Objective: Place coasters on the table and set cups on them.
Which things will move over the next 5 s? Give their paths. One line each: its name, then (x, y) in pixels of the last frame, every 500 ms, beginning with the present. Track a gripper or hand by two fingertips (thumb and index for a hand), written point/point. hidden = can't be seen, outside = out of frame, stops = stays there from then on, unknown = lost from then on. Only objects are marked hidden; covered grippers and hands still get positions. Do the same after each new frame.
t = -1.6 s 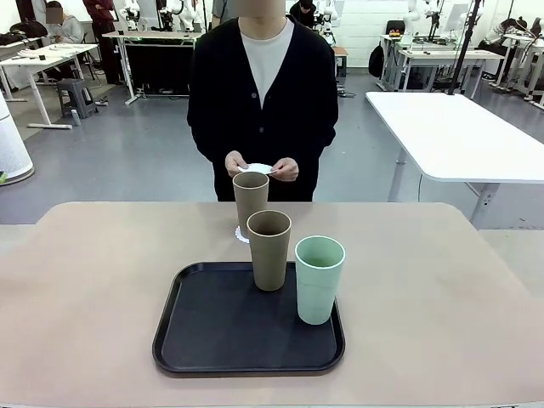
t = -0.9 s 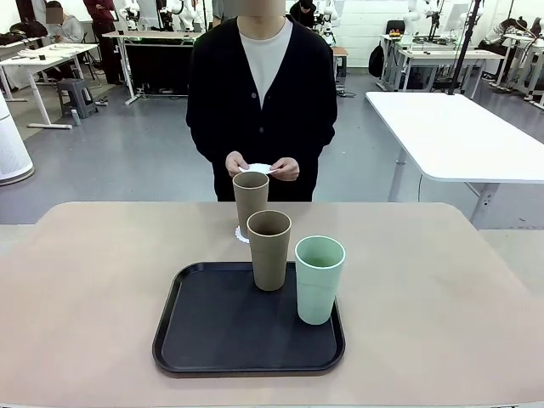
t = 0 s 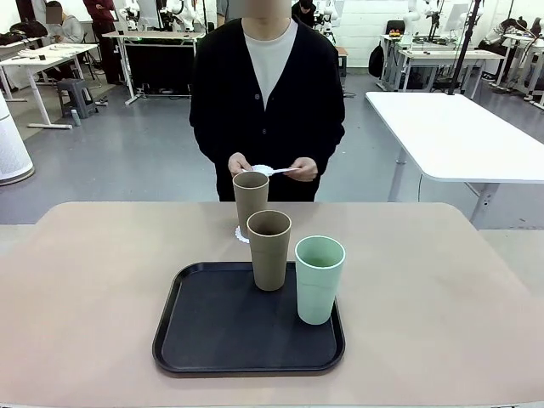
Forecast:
white scalloped paper coaster: (281, 171) (360, 217) (406, 245) stops
white scalloped paper coaster: (258, 171) (257, 172) (257, 173) (254, 172) (243, 170) (233, 170) (232, 172) (238, 171) (246, 168) (254, 165) (253, 164)
hand on the left: (251, 170)/(243, 175) (249, 170)/(242, 176) (248, 170)/(241, 176) (245, 170)/(240, 175) (236, 169)/(235, 175) (227, 170)/(227, 176) (226, 172)/(226, 178) (232, 171)/(231, 178) (241, 168)/(237, 175) (249, 166)/(244, 172) (246, 163)/(243, 170)
hand on the right: (291, 167)/(285, 173) (365, 211)/(369, 210) (405, 229)/(414, 230) (367, 206)/(372, 216) (282, 180)/(287, 186) (242, 170)/(247, 175) (242, 171)/(247, 176) (247, 170)/(252, 175) (255, 168)/(257, 173) (262, 167)/(263, 172) (260, 165)/(262, 171)
robot's right gripper: outside outside outside outside outside (519, 224)/(496, 208) (461, 238)/(443, 249) (460, 244)/(445, 258) (446, 215)/(440, 235) (412, 223)/(419, 243) (409, 236)/(418, 257)

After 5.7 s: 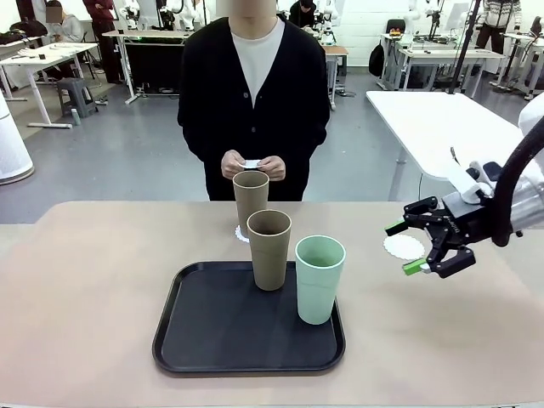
mint green cup: (319, 279) (319, 279) (319, 279) (319, 279) (319, 279) (319, 279) (319, 279) (319, 279) (319, 279) (319, 277) (320, 267)
robot's right gripper: (388, 235)/(404, 270) (363, 249)/(373, 280) (351, 253)/(361, 283) (342, 262)/(353, 294) (341, 262)/(351, 293) (334, 273)/(346, 304) (330, 275)/(342, 306) (322, 273)/(334, 305) (313, 277)/(325, 309) (305, 283)/(310, 299) (307, 268)/(316, 295)

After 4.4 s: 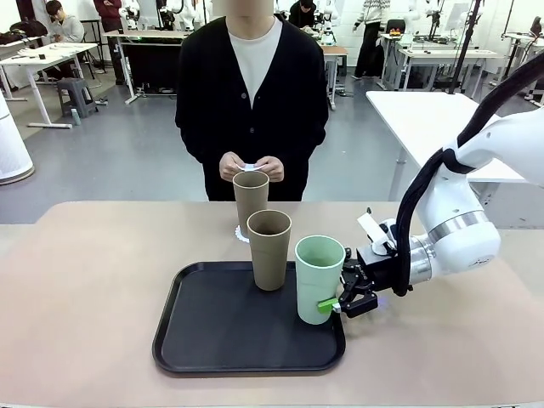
mint green cup: (319, 279) (319, 269) (337, 214) (344, 174) (348, 175) (427, 145) (471, 133) (468, 140) (456, 160) (444, 179) (431, 196)
robot's right gripper: (304, 281)/(312, 304) (304, 275)/(310, 291) (322, 221)/(331, 248) (331, 183)/(340, 209) (339, 181)/(347, 206) (426, 151)/(432, 168) (457, 142)/(463, 157) (457, 142)/(463, 157) (445, 167)/(450, 181) (430, 184)/(438, 200) (414, 203)/(426, 221)

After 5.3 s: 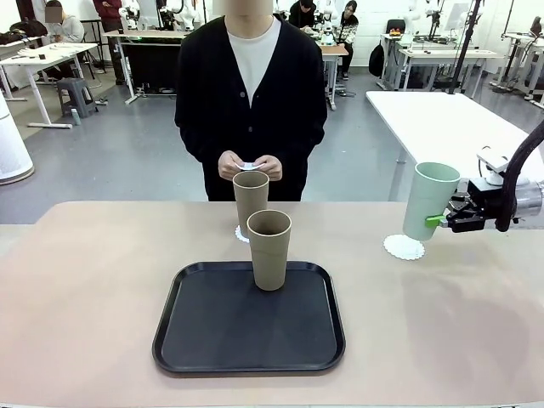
mint green cup: (428, 201) (428, 202) (420, 209) (413, 215) (414, 217) (414, 220) stops
robot's right gripper: (414, 204)/(425, 222) (413, 207)/(424, 224) (401, 217)/(411, 234) (401, 218)/(411, 235) (402, 219)/(412, 236) (401, 222)/(411, 239) (401, 222)/(412, 240) (403, 221)/(415, 241) (410, 223)/(424, 243) (434, 216)/(448, 236) (459, 198)/(465, 222)

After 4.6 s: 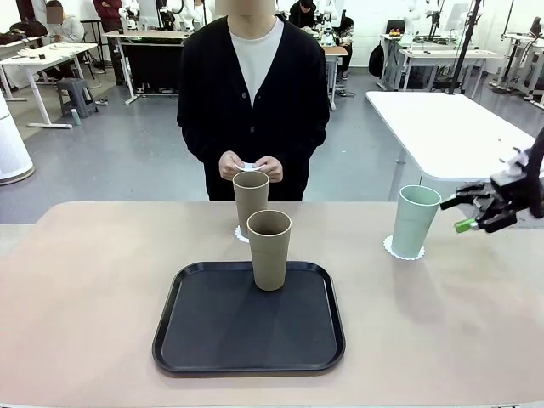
white scalloped paper coaster: (249, 167) (249, 166) (248, 166) (248, 166) (249, 166) (250, 167) (251, 169) (250, 169) (230, 162) (177, 194) (117, 236)
hand on the left: (244, 165)/(241, 172) (244, 165)/(240, 171) (243, 164)/(240, 171) (243, 164)/(240, 171) (244, 164)/(241, 172) (245, 165)/(241, 172) (247, 167)/(242, 172) (245, 168)/(241, 173) (222, 161)/(224, 168) (170, 191)/(167, 193) (112, 232)/(100, 226)
hand on the right: (255, 165)/(258, 170) (255, 165)/(257, 170) (254, 164)/(257, 169) (254, 164)/(257, 169) (255, 165)/(258, 170) (256, 166)/(259, 170) (256, 167)/(259, 171) (257, 168)/(261, 172) (249, 159)/(247, 169) stops
robot's right gripper: (440, 210)/(454, 230) (461, 200)/(465, 224) (465, 200)/(461, 221) (467, 198)/(463, 219) (466, 199)/(463, 220) (482, 203)/(469, 216) (520, 216)/(490, 216) (538, 210)/(537, 190) outside outside outside

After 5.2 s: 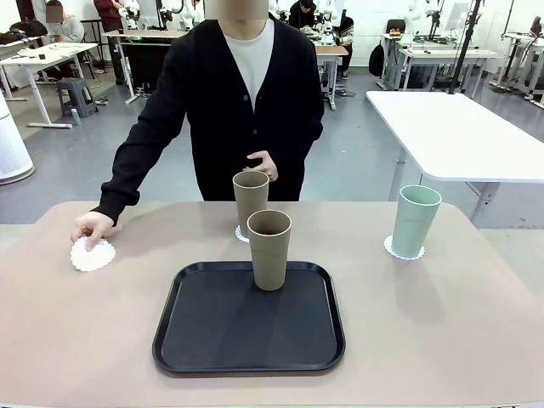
hand on the left: (88, 248)/(73, 239) (141, 220)/(130, 217) (194, 193)/(186, 196) (246, 165)/(243, 174) (245, 168)/(242, 177) (241, 178)/(239, 188) (235, 192)/(235, 202) outside outside outside outside
hand on the right: (247, 157)/(244, 169) (242, 157)/(239, 168) (237, 157)/(234, 167) (232, 157)/(230, 166) (231, 160)/(229, 169) (245, 172)/(245, 181) (268, 189)/(269, 200) outside outside outside outside
robot's left gripper: outside outside outside outside outside outside (61, 110)/(67, 125) (116, 185)/(121, 172) (175, 210)/(174, 187) (182, 217)/(180, 194) (183, 216)/(182, 193)

